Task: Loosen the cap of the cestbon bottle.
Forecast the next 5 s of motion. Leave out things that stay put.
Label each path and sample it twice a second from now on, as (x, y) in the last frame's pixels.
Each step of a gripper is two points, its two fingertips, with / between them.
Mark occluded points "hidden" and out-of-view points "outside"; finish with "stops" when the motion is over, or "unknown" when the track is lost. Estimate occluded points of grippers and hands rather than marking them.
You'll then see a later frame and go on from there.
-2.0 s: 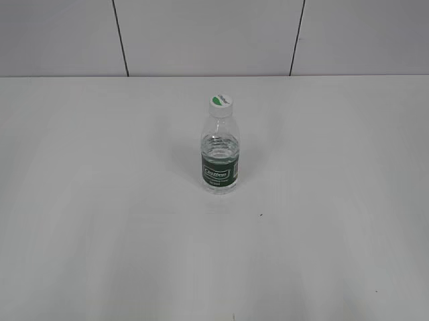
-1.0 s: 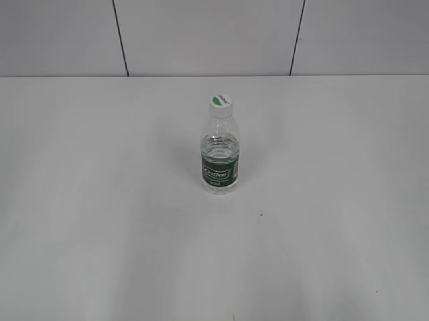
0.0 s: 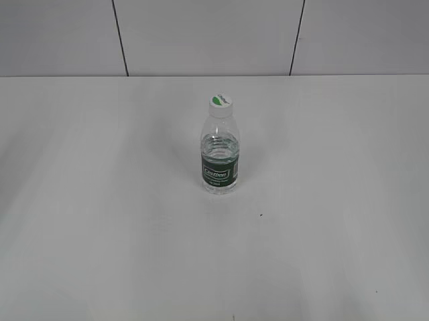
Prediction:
robot's left gripper: outside (15, 46)/(35, 50) (93, 75)/(104, 81) (123, 109)/(126, 118) (124, 110)/(126, 117) (134, 107)/(138, 122) (148, 122)/(151, 140) (196, 151)/(197, 171) (233, 156)/(233, 178) (242, 152)/(243, 173) (242, 152)/(244, 171)

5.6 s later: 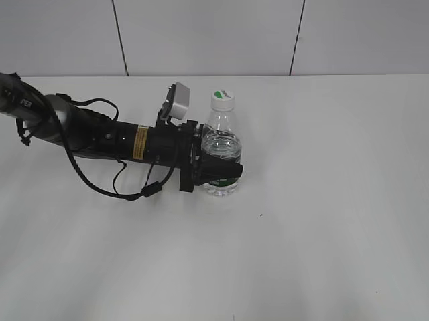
robot's right gripper: outside outside outside outside outside (425, 62)/outside (339, 40)/(377, 47) (247, 74)/(284, 80) (218, 78)/(255, 84) (208, 92)/(243, 96) (210, 100)/(239, 103)

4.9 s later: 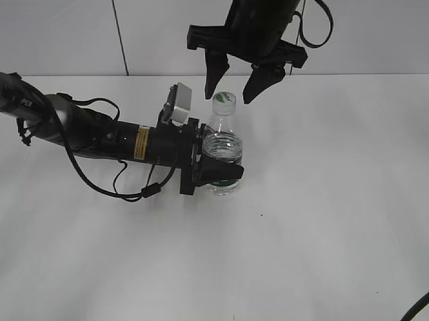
robot's right gripper: (209, 97)/(241, 100) (205, 104)/(233, 106) (211, 105)/(231, 105) (213, 107)/(229, 102) (216, 111)/(224, 99) (220, 112)/(219, 98) (223, 113)/(215, 98) (223, 113)/(215, 98) (215, 117)/(205, 97) (218, 116)/(213, 94) (204, 63)/(223, 49)

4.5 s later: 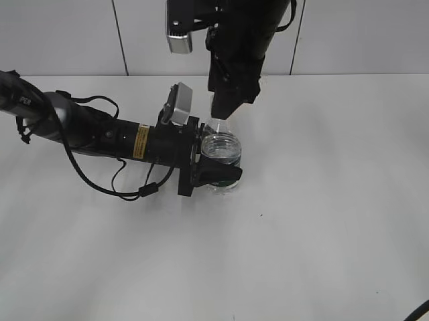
robot's right gripper: (218, 115)/(213, 93) (203, 62)/(223, 49) (210, 64)/(240, 65) (207, 87)/(237, 89) (206, 92)/(236, 94) (205, 103)/(234, 104) (209, 105)/(230, 105) (210, 109)/(224, 100) (212, 111)/(218, 98) (216, 114)/(214, 99) (219, 116)/(211, 100)

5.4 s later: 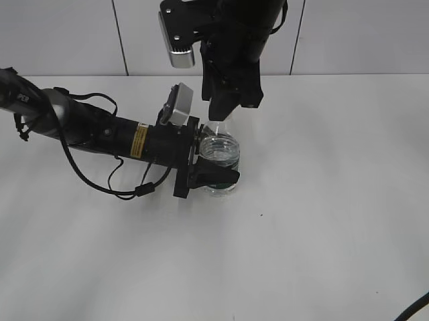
robot's right gripper: (219, 116)/(212, 100) (220, 119)/(210, 98) (216, 118)/(211, 95) (201, 99)/(206, 77) (198, 68)/(226, 61) (205, 84)/(238, 85) (205, 93)/(237, 95) (205, 101)/(237, 102) (210, 105)/(239, 105) (214, 109)/(235, 109) (216, 112)/(232, 105)

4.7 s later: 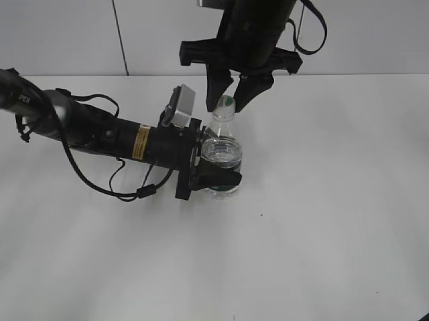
white bottle cap with green logo: (224, 106) (224, 106) (224, 105) (223, 104) (227, 100) (231, 95) (261, 81) (299, 65) (345, 100) (365, 131) (355, 159)
robot's right gripper: (214, 109)/(234, 108) (218, 114)/(228, 103) (223, 115)/(223, 100) (228, 115)/(222, 99) (228, 113)/(222, 97) (230, 108)/(224, 92) (237, 101)/(233, 85) (280, 77)/(287, 64) (331, 104)/(346, 102) (355, 136)/(371, 133) (346, 162)/(361, 160)

